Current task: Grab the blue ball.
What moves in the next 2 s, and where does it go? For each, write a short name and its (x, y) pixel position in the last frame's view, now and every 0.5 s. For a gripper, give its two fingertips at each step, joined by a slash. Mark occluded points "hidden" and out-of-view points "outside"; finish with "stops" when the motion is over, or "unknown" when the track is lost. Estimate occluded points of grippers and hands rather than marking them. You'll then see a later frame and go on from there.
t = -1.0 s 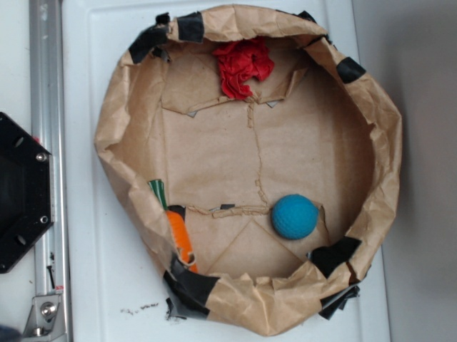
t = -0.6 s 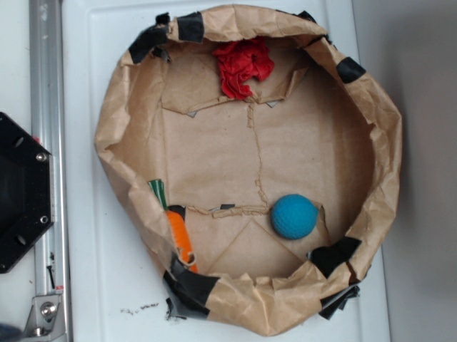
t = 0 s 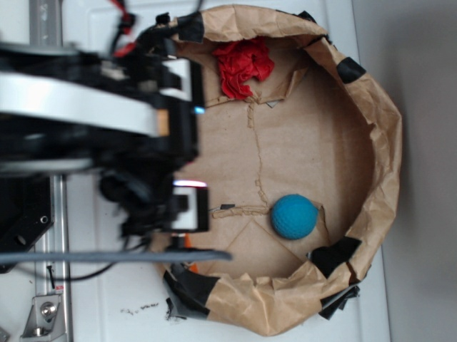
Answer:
blue ball: (294, 217) (290, 211) (270, 185) (250, 159) (230, 133)
black robot gripper: (187, 84)/(191, 208) (274, 140)/(269, 214) (261, 129)/(256, 197) (248, 118)/(242, 181) (234, 106)/(228, 164)

